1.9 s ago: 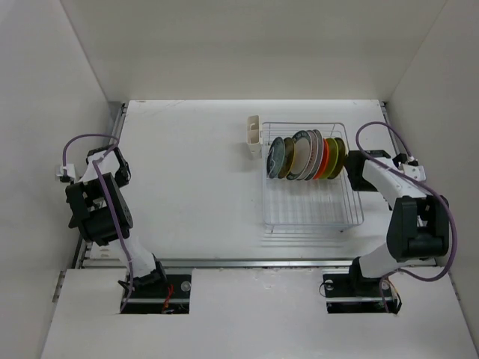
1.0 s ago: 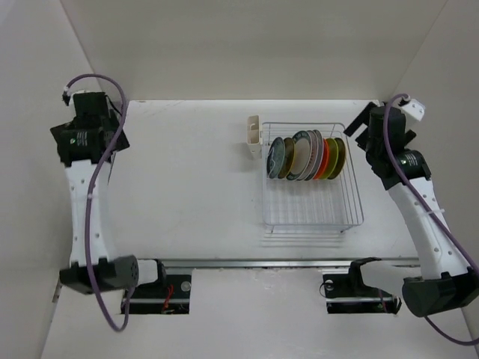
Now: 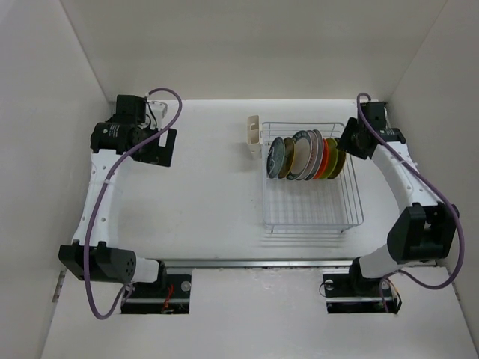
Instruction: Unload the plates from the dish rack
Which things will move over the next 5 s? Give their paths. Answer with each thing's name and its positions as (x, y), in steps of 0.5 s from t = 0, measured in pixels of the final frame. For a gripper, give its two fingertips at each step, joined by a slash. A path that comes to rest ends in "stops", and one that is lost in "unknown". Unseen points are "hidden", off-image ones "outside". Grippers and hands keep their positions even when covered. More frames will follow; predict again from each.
yellow patterned plate: (337, 158) (337, 158) (353, 136) (289, 119) (222, 155) (207, 160) (193, 167) (185, 175) stops
lime green plate: (328, 158) (328, 158) (328, 158) (328, 158) (328, 158) (328, 158) (328, 158) (328, 158) (331, 153) (322, 126) (250, 145)
robot's left gripper: (136, 155)/(168, 162) (137, 156)/(169, 162) (145, 156)/(176, 163) (172, 148)/(198, 153) (194, 158)/(208, 159) (199, 162)/(202, 162) (175, 173)/(177, 172) (169, 177)/(171, 176) (157, 182)/(171, 176) (146, 165)/(163, 161) (185, 158)/(201, 158)
robot's right gripper: (341, 147)/(353, 152) (348, 156)/(348, 156) (369, 136)/(369, 136) (308, 122)/(308, 122) (239, 152)/(240, 152) (234, 160)/(240, 159) (278, 119)/(304, 125) (337, 148)/(352, 155) (340, 156)/(340, 156) (369, 122)/(369, 122) (262, 147)/(262, 147)

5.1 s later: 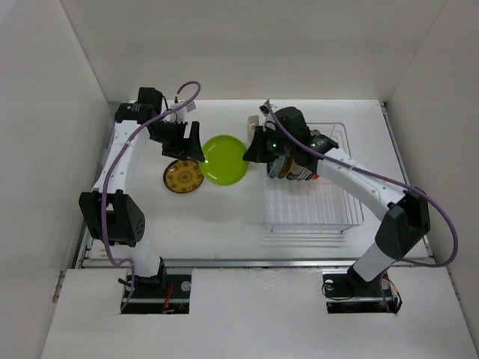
lime green plate: (224, 160) (211, 169) (195, 159) (188, 167) (181, 173) stops
orange plate: (319, 158) (319, 158) (319, 158) (319, 158) (319, 158) (319, 158) (319, 157) (320, 155) (323, 140) (298, 122) (220, 161)
robot's left gripper: (188, 158)/(204, 159) (194, 164)/(196, 165) (177, 160)/(179, 160) (173, 174)/(175, 173) (159, 176)/(168, 174) (151, 171)/(168, 169) (137, 155)/(157, 153) (138, 159)/(158, 158) (145, 159)/(165, 158) (174, 153)/(193, 155) (182, 164)/(199, 166)
robot's right gripper: (244, 157)/(244, 157) (230, 166)/(230, 166) (230, 151)/(252, 149) (273, 123)/(298, 125) (294, 128)/(321, 135) (329, 131)/(351, 142) (329, 144)/(341, 150) (324, 155)/(330, 157) (350, 137)/(351, 137) (299, 129)/(300, 129) (231, 161)/(232, 161)

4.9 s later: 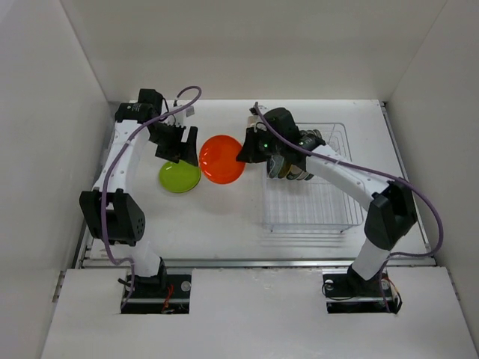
orange plate: (222, 159) (211, 168) (202, 165) (184, 171) (183, 176) stops
white plate with teal rim: (311, 155) (311, 155) (311, 155) (311, 155) (311, 155) (311, 155) (311, 155) (312, 155) (324, 143) (335, 121) (230, 168)
robot's left gripper: (180, 161)/(198, 164) (192, 169)/(194, 169) (188, 168)/(190, 168) (162, 175)/(165, 175) (154, 181)/(169, 176) (147, 172)/(164, 169) (141, 171)/(159, 169) stops
robot's right gripper: (237, 159)/(237, 159) (223, 167)/(224, 167) (214, 168)/(228, 166) (233, 149)/(253, 149) (258, 135)/(283, 137) (324, 138)/(339, 144) (325, 145)/(338, 150) (322, 152)/(332, 155) (328, 153)/(328, 153) (371, 113)/(371, 113) (241, 168)/(241, 168)

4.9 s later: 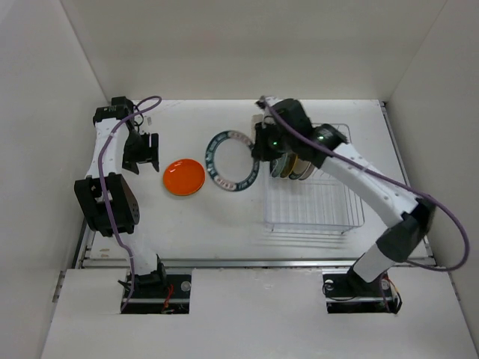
white plate with teal rim: (232, 161) (221, 205) (220, 215) stops
white plate with orange sunburst: (308, 155) (308, 155) (311, 155) (312, 155) (312, 156) (312, 156) (325, 142) (272, 141) (227, 187) (223, 208) (223, 212)
robot's right gripper: (254, 153)/(254, 153) (234, 198)/(235, 198) (229, 197)/(248, 190) (292, 108)/(319, 113) (327, 147)/(337, 151) (321, 154)/(330, 156) (337, 146)/(337, 146) (326, 118)/(326, 118) (233, 186)/(233, 186) (228, 202)/(242, 196) (231, 203)/(247, 195)

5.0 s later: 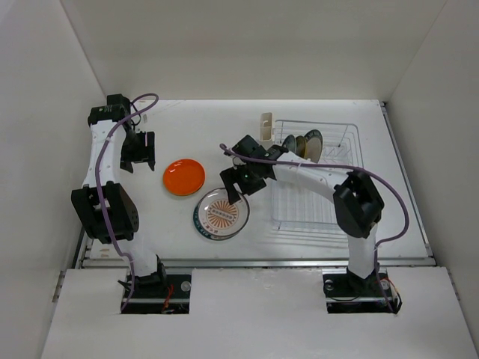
white plate with teal rim: (309, 154) (309, 154) (309, 154) (309, 154) (309, 154) (310, 152) (328, 121) (241, 170) (218, 205) (218, 213) (218, 215)
robot's right gripper: (230, 203)/(247, 195) (231, 207)/(248, 199) (224, 212)/(241, 203) (232, 178)/(254, 170) (316, 117)/(341, 126) (322, 150)/(323, 150) (346, 117)/(346, 117) (240, 159)/(240, 159) (223, 197)/(232, 193) (224, 207)/(241, 197) (229, 173)/(253, 165)

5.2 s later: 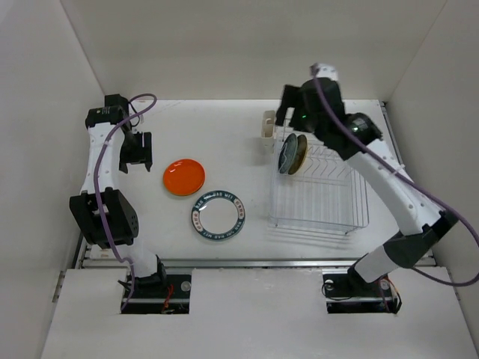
yellow patterned plate: (297, 154) (297, 154) (296, 154) (327, 117) (238, 149) (200, 170) (198, 173) (190, 163) (183, 172) (184, 176) (184, 176)
robot's left gripper: (129, 171)/(149, 169) (128, 172)/(149, 170) (128, 172)/(149, 171) (132, 167)/(152, 166) (165, 162)/(181, 159) (171, 174)/(185, 171) (181, 173)/(183, 172) (177, 162)/(179, 161) (165, 174)/(167, 173) (152, 182)/(170, 176) (145, 177)/(165, 173)
robot's right gripper: (276, 115)/(302, 119) (304, 148)/(318, 152) (306, 155)/(307, 155) (335, 116)/(337, 117) (240, 146)/(242, 146) (207, 165)/(208, 165) (206, 172)/(207, 172) (196, 151)/(215, 150) (243, 108)/(268, 113) (286, 124)/(312, 134) (294, 148)/(305, 151)

